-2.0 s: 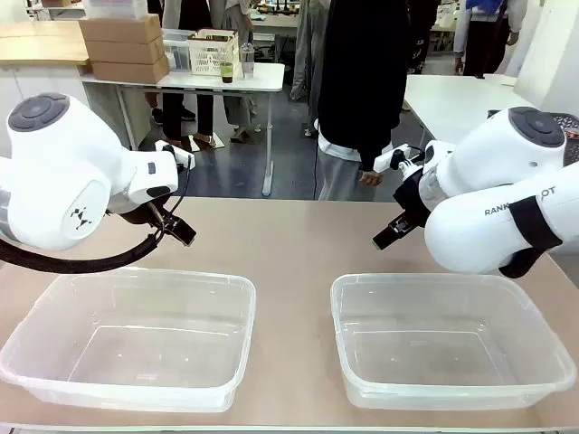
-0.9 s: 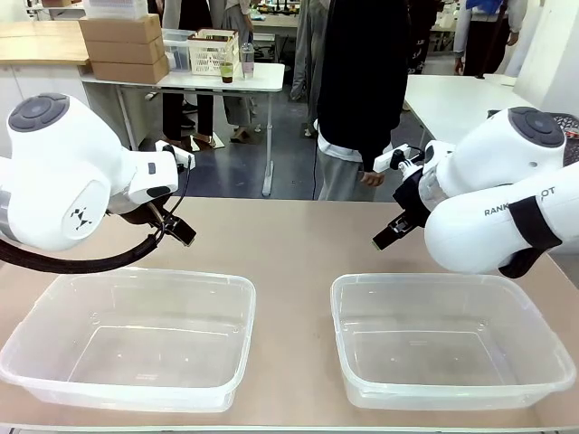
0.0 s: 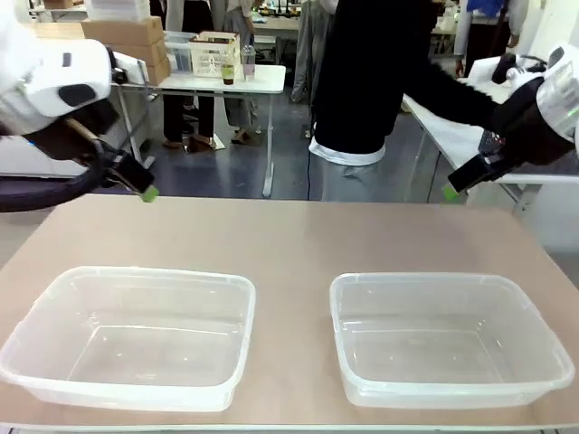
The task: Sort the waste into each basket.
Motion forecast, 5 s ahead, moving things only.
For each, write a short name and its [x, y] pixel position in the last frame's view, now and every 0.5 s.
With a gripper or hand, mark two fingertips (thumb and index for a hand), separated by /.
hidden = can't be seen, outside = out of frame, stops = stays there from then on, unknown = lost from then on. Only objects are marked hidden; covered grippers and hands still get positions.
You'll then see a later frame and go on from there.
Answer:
dark grey perforated basket: [539, 145] [516, 148] [490, 196] [487, 222] stops
crushed red can: hidden hidden [482, 179] [474, 205] [473, 206] [473, 212] [486, 221] [494, 223] [490, 207] [480, 188] hidden
crushed black and yellow can: hidden hidden [511, 201] [493, 233] [493, 233] hidden hidden hidden hidden hidden hidden
crushed red can: hidden hidden [516, 217] [503, 245] [503, 245] [503, 245] [503, 245] [503, 245] hidden [498, 203] hidden
crushed clear plastic bottle: hidden hidden [476, 184] [472, 212] [472, 213] [472, 215] hidden hidden [481, 223] stops
hand on the left: outside [480, 131]/[474, 145] [431, 164]/[425, 178] [411, 166]/[409, 190] [413, 180]/[411, 198] [534, 211]/[531, 236] [517, 215]/[509, 233] [503, 210]/[494, 225] [485, 190]/[480, 206] [474, 184]/[467, 202] [484, 202]/[473, 219]
hand on the right: outside [474, 116]/[489, 111] [495, 156]/[510, 157] [493, 172]/[513, 178] [493, 154]/[512, 173] [499, 182]/[511, 191] outside outside [489, 190]/[504, 207] [477, 189]/[495, 203] [488, 201]/[504, 209]
robot's left gripper: [152, 199]/[112, 177] [158, 194]/[124, 180] [66, 96]/[80, 134] [46, 79]/[66, 126] [48, 137]/[37, 165] [1, 217]/outside [11, 228]/outside [21, 269]/outside [29, 284]/outside [31, 284]/outside [54, 313]/[15, 309]
robot's right gripper: [484, 180]/[444, 195] [481, 180]/[443, 180] [536, 156]/[543, 106] [547, 156]/[561, 100] [450, 147]/[443, 90] [326, 210]/[275, 176] [325, 229]/[270, 203] [265, 294]/[198, 277] [277, 321]/[215, 315] [273, 321]/[211, 314] [263, 346]/[207, 335]

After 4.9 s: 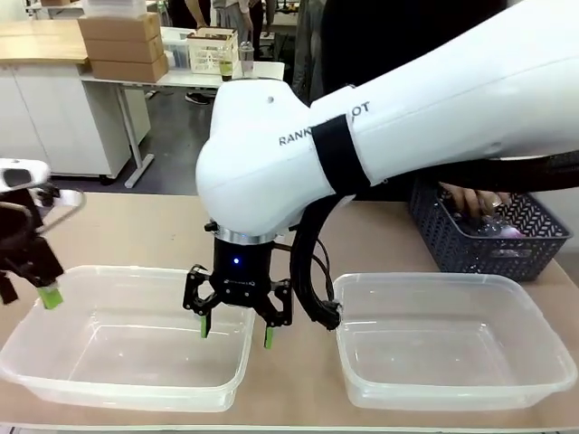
clear plastic tub: [132, 336] [132, 336] [132, 336] [132, 336] [132, 336] [130, 335] [154, 294] [166, 274] [224, 264] [288, 259] [310, 261]
crushed red can: hidden [490, 204] hidden hidden hidden hidden hidden [457, 203] [457, 200] hidden hidden
crushed red can: hidden [514, 227] hidden hidden hidden hidden hidden [484, 189] [482, 195] stops
hand on the left: [486, 201]/[476, 218] [476, 208]/[460, 222] [480, 218]/[468, 228] [467, 204]/[455, 214] [470, 212]/[459, 222] [466, 203]/[453, 212] [466, 205]/[450, 210] [479, 208]/[465, 216] [469, 196]/[465, 214] [473, 196]/[473, 215] [478, 196]/[479, 217]
hand on the right: [489, 203]/[499, 207] [484, 197]/[520, 219] [476, 176]/[500, 190] [478, 176]/[498, 187] [484, 184]/[504, 191] [479, 182]/[498, 189] [472, 184]/[500, 194] [467, 182]/[501, 198] [462, 180]/[499, 203] [466, 178]/[498, 200] [470, 181]/[499, 197]
robot's left gripper: [49, 306]/[9, 301] [69, 329]/[31, 325] [68, 322]/[51, 321] [64, 314]/[60, 313] [64, 307]/[62, 307] [64, 304]/[61, 304] [65, 262]/[62, 262] [78, 250]/[75, 250] [121, 239]/[118, 240] [211, 230]/[208, 231] [219, 230]/[216, 230]
robot's right gripper: [265, 345]/[207, 334] [265, 340]/[212, 326] [257, 351]/[230, 345] [250, 335]/[243, 334] [250, 339]/[246, 338] [250, 338]/[247, 337] [292, 287]/[289, 287] [309, 270]/[306, 270] [340, 255]/[336, 255] [406, 258]/[403, 258] [410, 262]/[407, 262]

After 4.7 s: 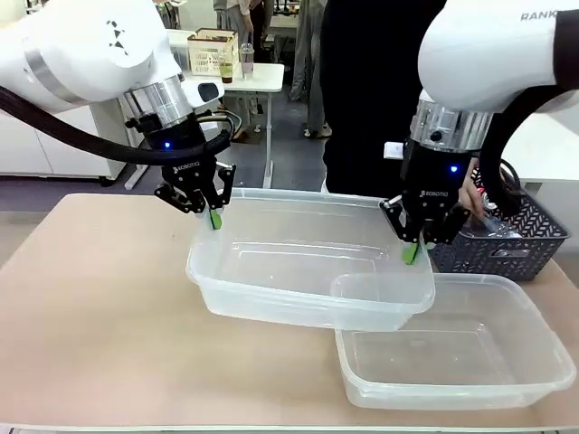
crushed red can: hidden hidden hidden [369, 141] [335, 194] [322, 253] [339, 292] [342, 304] stops
crushed black and yellow can: hidden hidden hidden hidden hidden hidden [318, 139] [289, 246] [279, 278] [275, 285] [273, 287]
crushed red can: [484, 195] [485, 198] [486, 200] hidden hidden hidden hidden hidden hidden [328, 221] [323, 256]
crushed clear plastic bottle: [484, 223] [484, 223] [484, 223] [483, 221] [481, 217] [479, 215] stops
hand on the left: [479, 198]/[480, 218] [477, 195]/[478, 216] [474, 187]/[469, 207] [414, 147]/[407, 175] [342, 167]/[320, 190] [316, 177]/[289, 195] [310, 149]/[294, 171] [342, 136]/[334, 160] [339, 163]/[326, 182] [324, 200]/[305, 211] [307, 180]/[303, 195]
hand on the right: [469, 177]/[498, 198] [471, 183]/[500, 196] [470, 184]/[502, 189] [463, 188]/[483, 191] [461, 185]/[470, 195] [459, 181]/[467, 195] [456, 185]/[462, 197] outside outside outside outside

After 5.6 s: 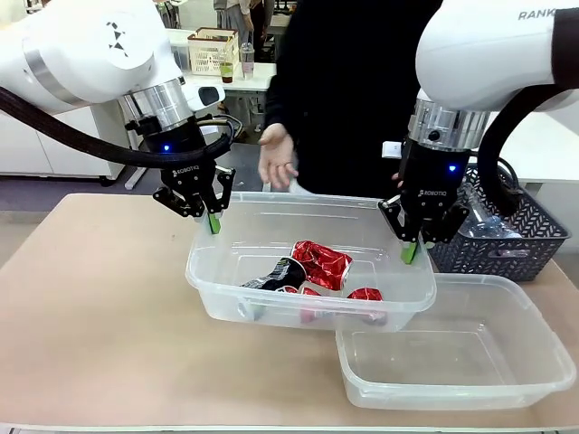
clear plastic tub: [310, 262] [299, 215] [295, 200] stops
crushed red can: [342, 307] [329, 254] [322, 237] stops
crushed black and yellow can: [272, 287] [266, 241] [265, 221] stops
crushed red can: [321, 265] [309, 222] [306, 205] stops
hand on the left: [261, 142]/[265, 182] [228, 137]/[233, 195] [233, 136]/[228, 188] [234, 137]/[228, 188] [234, 137]/[228, 188] [234, 137]/[229, 188] [234, 139]/[229, 189] stops
hand on the right: [394, 177]/[403, 192] [375, 136]/[369, 188] [371, 151]/[351, 192] [371, 154]/[350, 193] [371, 154]/[350, 193] [372, 154]/[351, 193] [371, 153]/[351, 196] [371, 153]/[352, 198] stops
robot's left gripper: [218, 231]/[215, 232] [215, 193]/[212, 193] [218, 176]/[215, 176] [218, 177]/[215, 177] [218, 176]/[215, 177] [218, 177]/[215, 177] [222, 176]/[211, 179] [233, 171]/[200, 178] [237, 167]/[194, 176] stops
robot's right gripper: [410, 262]/[407, 262] [391, 211]/[388, 211] [377, 204]/[375, 204] [379, 202]/[377, 202] [379, 202]/[377, 202] [379, 202]/[377, 202] [395, 199]/[362, 200] [399, 196]/[357, 197] stops

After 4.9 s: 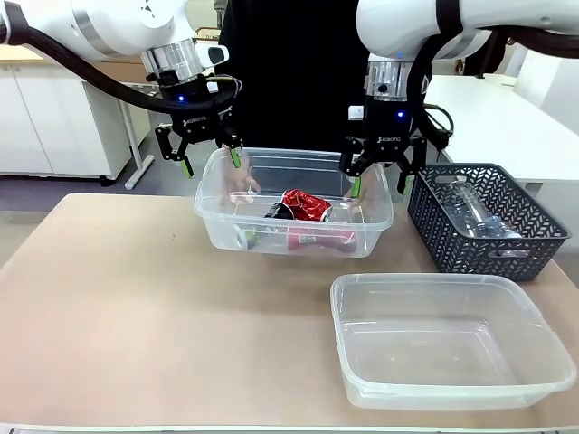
clear plastic tub: [294, 203] [295, 202] [296, 201] [293, 201] [289, 201] [283, 192] [259, 187] [170, 182] [81, 211] [81, 223] [80, 223]
crushed red can: [322, 239] [323, 238] [324, 237] [320, 236] [318, 237] [312, 226] [273, 218] [157, 203] [58, 224] [60, 232] [60, 231]
crushed black and yellow can: [265, 224] [266, 223] [268, 222] [265, 222] [261, 223] [257, 214] [235, 205] [208, 183] [102, 211] hidden hidden
crushed red can: [307, 207] [308, 207] [308, 206] [305, 205] [301, 205] [295, 197] [272, 194] [174, 188] [83, 217] [94, 233] [92, 234]
hand on the left: [233, 142]/[230, 191] [233, 142]/[231, 191] [234, 142]/[232, 191] [230, 146]/[229, 190] [227, 147]/[226, 191] [223, 142]/[223, 184] [206, 146]/[200, 176] [168, 141]/[153, 153] outside outside outside
hand on the right: [371, 152]/[353, 201] [371, 151]/[353, 200] [372, 151]/[354, 200] [364, 152]/[352, 201] [365, 152]/[349, 201] [352, 145]/[342, 192] [329, 149]/[321, 198] [313, 148]/[306, 188] [342, 167]/[335, 184] [360, 184]/[358, 195] [372, 177]/[373, 190]
robot's left gripper: [237, 167]/[194, 176] [237, 167]/[194, 176] [237, 167]/[194, 176] [240, 143]/[195, 154] [236, 136]/[191, 146] [156, 186]/[112, 197] [152, 199]/[106, 212] [124, 190]/[93, 223] [263, 249]/[210, 272] [365, 309]/[298, 326] [365, 327]/[300, 339]
robot's right gripper: [400, 195]/[356, 196] [400, 195]/[356, 196] [398, 196]/[354, 197] [396, 173]/[350, 173] [413, 162]/[365, 158] [498, 220]/[452, 188] [493, 224]/[446, 191] [509, 232]/[498, 171] outside outside outside/[544, 272]

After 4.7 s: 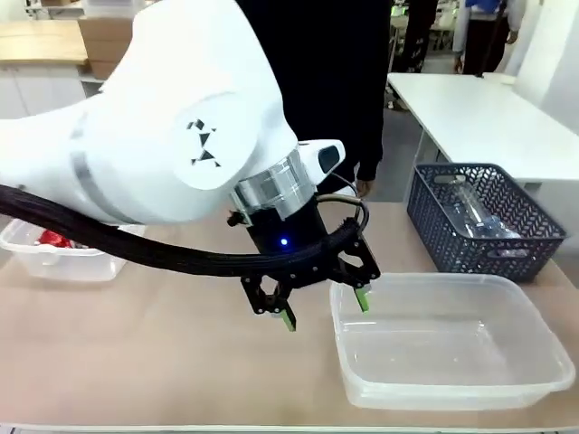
clear plastic tub: [449, 339] [449, 339] [450, 338] [451, 338] [452, 338] [452, 340] [444, 334] [400, 300] [356, 265] [334, 255] [316, 250]
crushed clear plastic bottle: [478, 213] [478, 213] [479, 217] [480, 220] [482, 223] [484, 225] stops
hand on the right: [359, 188]/[360, 197] [381, 170]/[382, 185] [417, 178]/[423, 194] [454, 186]/[465, 202] [473, 186]/[488, 204] [469, 178]/[487, 200] [471, 185]/[492, 205] [473, 189]/[493, 213] [475, 194]/[494, 222] [475, 191]/[494, 217] [475, 186]/[494, 209]
robot's left gripper: [364, 306]/[298, 323] [363, 349]/[302, 355] [366, 356]/[309, 362] [365, 351]/[309, 358] [345, 346]/[329, 348] [337, 350]/[335, 350] [346, 350]/[344, 350] [338, 339]/[335, 339] [240, 284]/[237, 284] [180, 254]/[178, 255] [208, 243]/[206, 243]
robot's right gripper: outside [573, 293]/[526, 291] outside/[529, 315] [569, 331]/[520, 334] [551, 344]/[528, 346] [551, 332]/[542, 332] [539, 331]/[534, 331] [552, 333]/[546, 332] [485, 244]/[479, 243] [419, 234]/[415, 234] [423, 245]/[418, 245]

